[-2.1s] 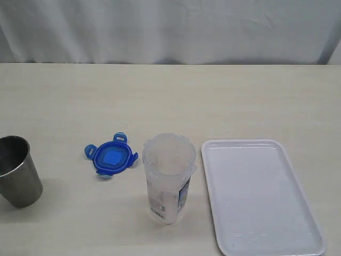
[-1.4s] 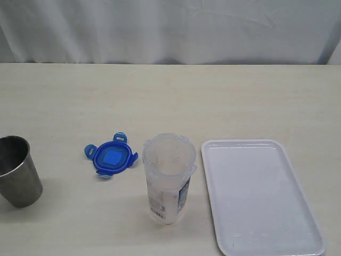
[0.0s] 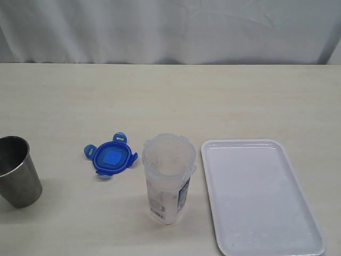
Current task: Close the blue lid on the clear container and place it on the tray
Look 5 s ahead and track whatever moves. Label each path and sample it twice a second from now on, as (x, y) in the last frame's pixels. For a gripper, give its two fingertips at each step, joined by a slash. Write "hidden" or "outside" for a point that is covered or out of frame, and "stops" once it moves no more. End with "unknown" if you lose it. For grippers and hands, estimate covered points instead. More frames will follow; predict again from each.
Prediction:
steel cup: (17, 171) (17, 171) (17, 171) (17, 171) (17, 171) (18, 169) (19, 168) (21, 164) (23, 160) stops
robot's left gripper: outside outside/(28, 146) outside/(28, 152) outside/(37, 169) outside/(40, 175) outside/(43, 165) outside/(42, 160) (3, 142)/(51, 153) (4, 136)/(53, 147) (5, 134)/(54, 146) (7, 148)/(54, 160)

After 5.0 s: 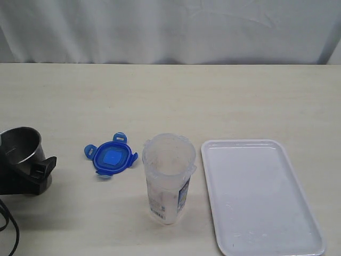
steel cup: (25, 159) (26, 159) (26, 159) (44, 145) (67, 128) (95, 107) (131, 102) (139, 99) (140, 83) (158, 83) (158, 88)
robot's left gripper: (7, 148)/(54, 160) (7, 148)/(54, 161) (11, 152)/(49, 161) (26, 152)/(62, 161) (54, 134)/(84, 147) (94, 91)/(113, 115) (139, 87)/(147, 127) (147, 85)/(153, 127) (143, 63)/(158, 100) (161, 66)/(173, 109) (164, 69)/(169, 116)

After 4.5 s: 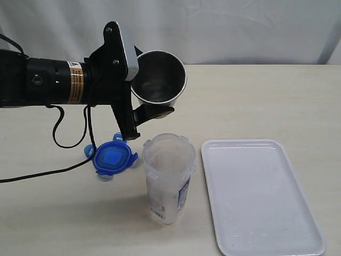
steel cup: (158, 83) (158, 88) (159, 92) (158, 98) (163, 105) (164, 108) (164, 108) (164, 109) (165, 105) (151, 81) (106, 50)
robot's left gripper: (161, 66)/(173, 109) (164, 69)/(169, 116) (166, 71)/(167, 118) (168, 74)/(163, 122) (173, 81)/(166, 127) (174, 81)/(164, 127) (175, 81)/(164, 126) (175, 81)/(163, 126) (175, 78)/(164, 124) (161, 73)/(170, 116) (92, 27)/(121, 48)

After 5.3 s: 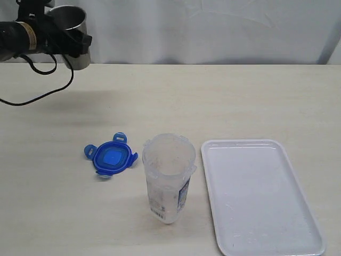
steel cup: (71, 36) (75, 50) (79, 63) (79, 66) stops
robot's left gripper: (64, 29)/(94, 39) (72, 55)/(99, 62) (72, 61)/(98, 66) (71, 59)/(103, 66) (62, 61)/(95, 68) (66, 80)/(98, 86) (58, 89)/(92, 95) (53, 103)/(89, 110) (83, 124)/(110, 138) (86, 116)/(112, 122) (62, 105)/(80, 112)

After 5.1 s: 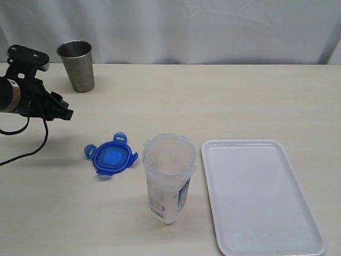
blue lid: (112, 156) (112, 156) (112, 156) (112, 157) (111, 158) (107, 161) (101, 136) (117, 100) (147, 80) (176, 94) (183, 116)
robot's left gripper: (50, 101)/(70, 109) (25, 110)/(43, 115) (74, 134)/(92, 136) (86, 150)/(102, 152) (91, 151)/(100, 152) (94, 153)/(97, 153) (85, 120)/(88, 121) (105, 80)/(108, 83) (143, 61)/(144, 66) (172, 71)/(172, 77) (182, 97)/(180, 103)

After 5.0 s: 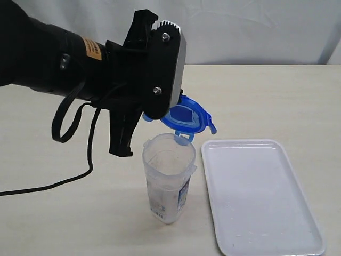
blue lid: (183, 116) (183, 111) (184, 101) (190, 100) (180, 117) (183, 126) (178, 127) (175, 132) (175, 138) (173, 144) (172, 148)
robot's left gripper: (182, 97)/(180, 103) (177, 92)/(176, 99) (180, 80)/(179, 86) (187, 78)/(186, 85) (175, 98)/(175, 104) (179, 114)/(178, 120) (174, 112)/(173, 119) (168, 112)/(167, 119) (166, 141)/(165, 148) (158, 162)/(156, 168) (156, 167)/(153, 173)

